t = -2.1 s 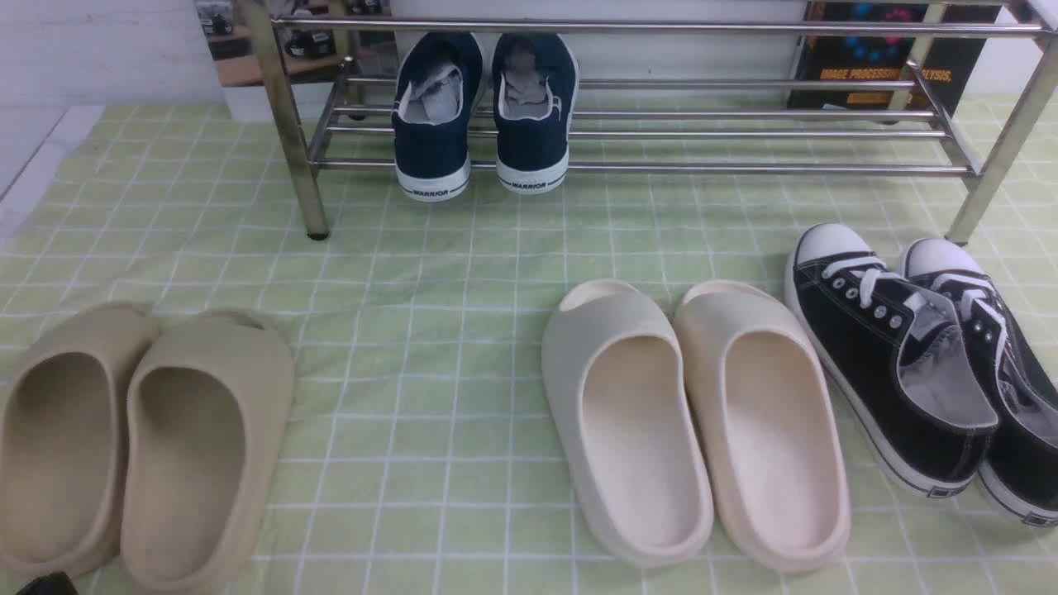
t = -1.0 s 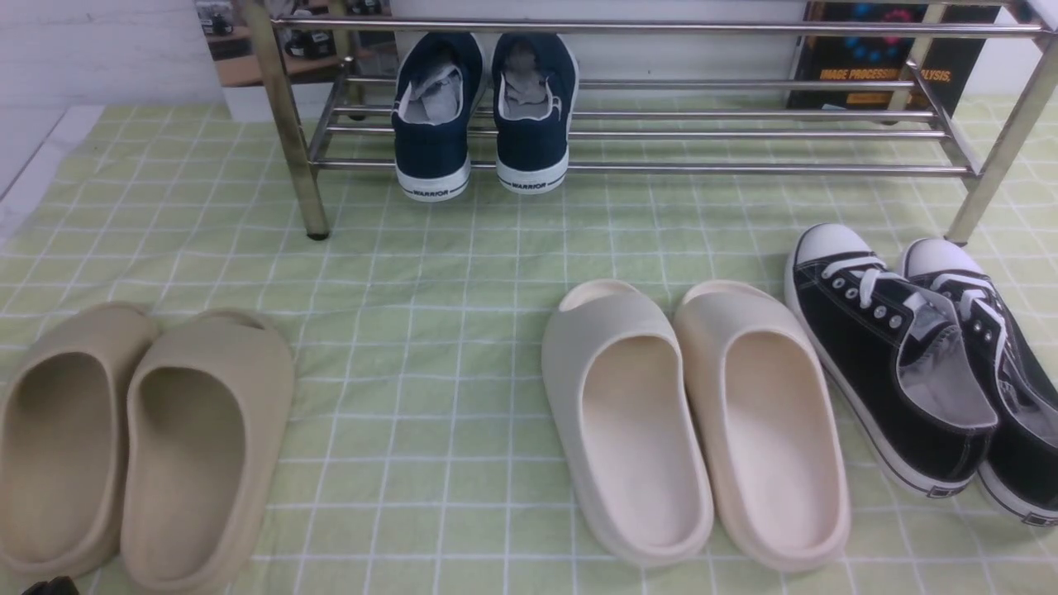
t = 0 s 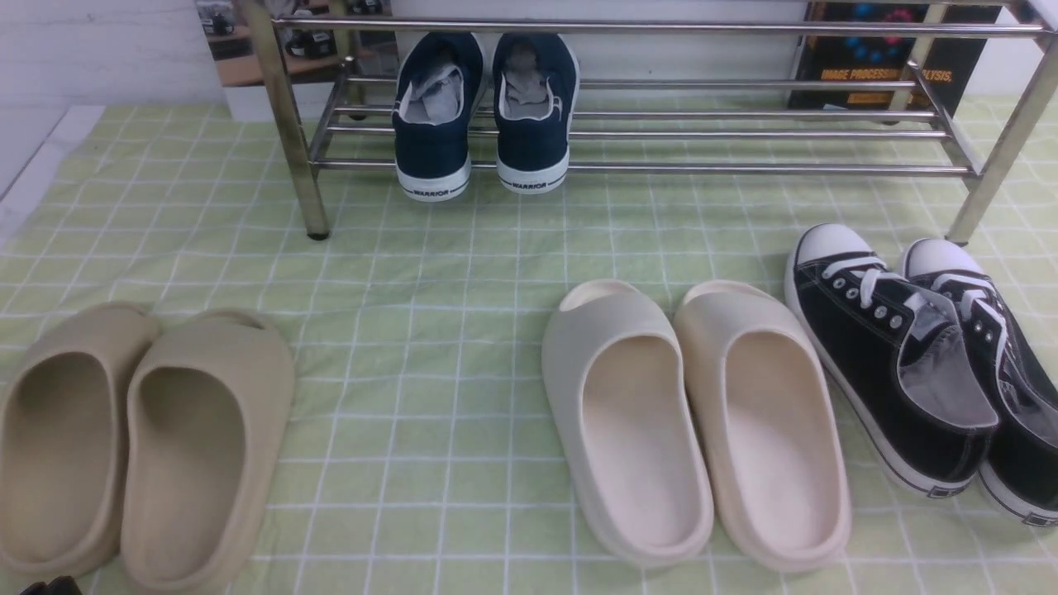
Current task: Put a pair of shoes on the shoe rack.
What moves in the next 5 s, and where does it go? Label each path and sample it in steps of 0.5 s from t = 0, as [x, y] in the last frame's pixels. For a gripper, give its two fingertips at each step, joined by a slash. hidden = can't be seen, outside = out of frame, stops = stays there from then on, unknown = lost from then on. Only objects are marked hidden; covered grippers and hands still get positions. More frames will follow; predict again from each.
black canvas sneaker: [889, 360] [890, 360] [891, 360] [884, 342] [848, 250] [809, 167] [754, 119] [726, 104] stops
robot's right gripper: outside [972, 408]/[972, 408] [904, 404]/[956, 381] [908, 418]/[910, 417] [927, 246]/[929, 245] [811, 186]/[813, 185] [762, 154]/[763, 153] [737, 134]/[743, 130] [760, 112]/[806, 93] [923, 181]/[978, 160] [1008, 416]/outside

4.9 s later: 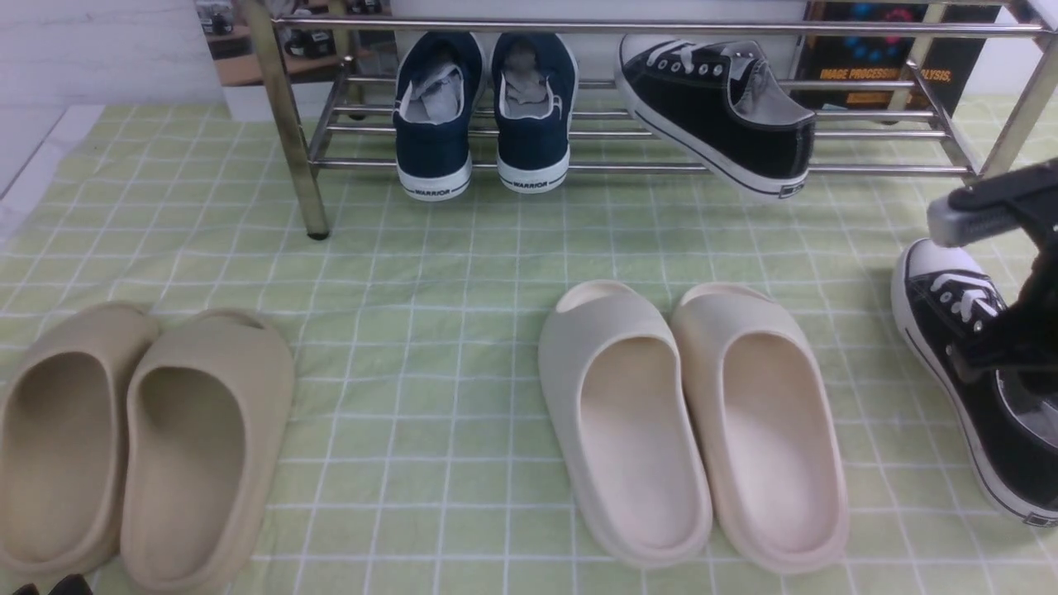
black canvas sneaker: [992, 378] [988, 380] [1012, 334] [974, 190] [881, 134] [829, 128] [810, 102] [798, 106] [790, 116] stops
robot's right gripper: [1008, 404]/outside [969, 456]/[1010, 447] [1029, 374]/[1032, 373] [985, 233]/[988, 232] [897, 172]/[899, 171] [809, 160]/[811, 158] [826, 125]/[828, 123] [797, 141]/[799, 140] [796, 123]/[829, 101] [927, 53]/[941, 47] outside

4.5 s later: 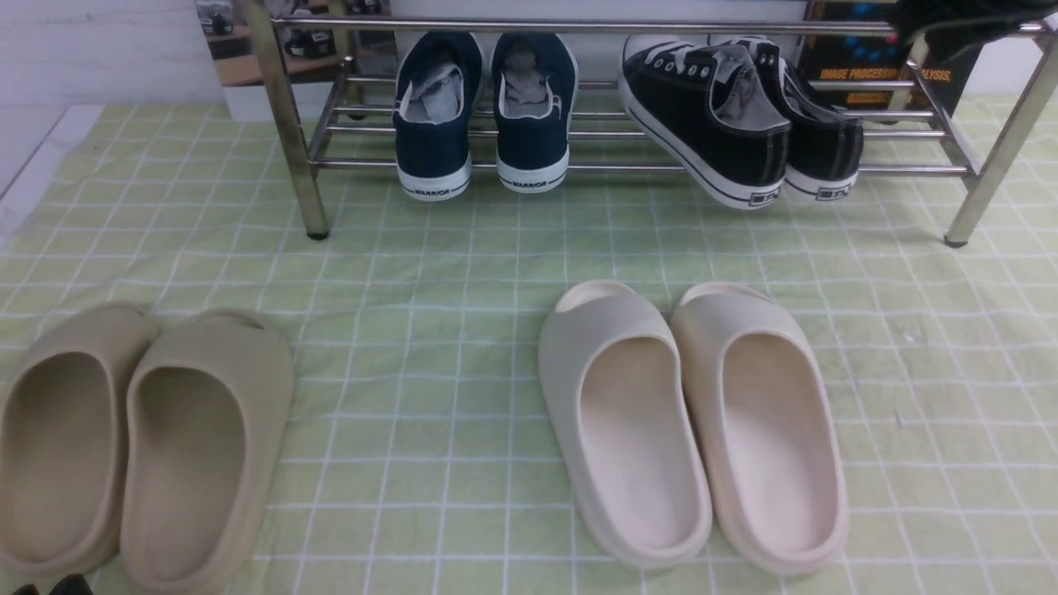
robot's right gripper: [927, 53]/[941, 47] outside outside outside outside outside outside outside stops

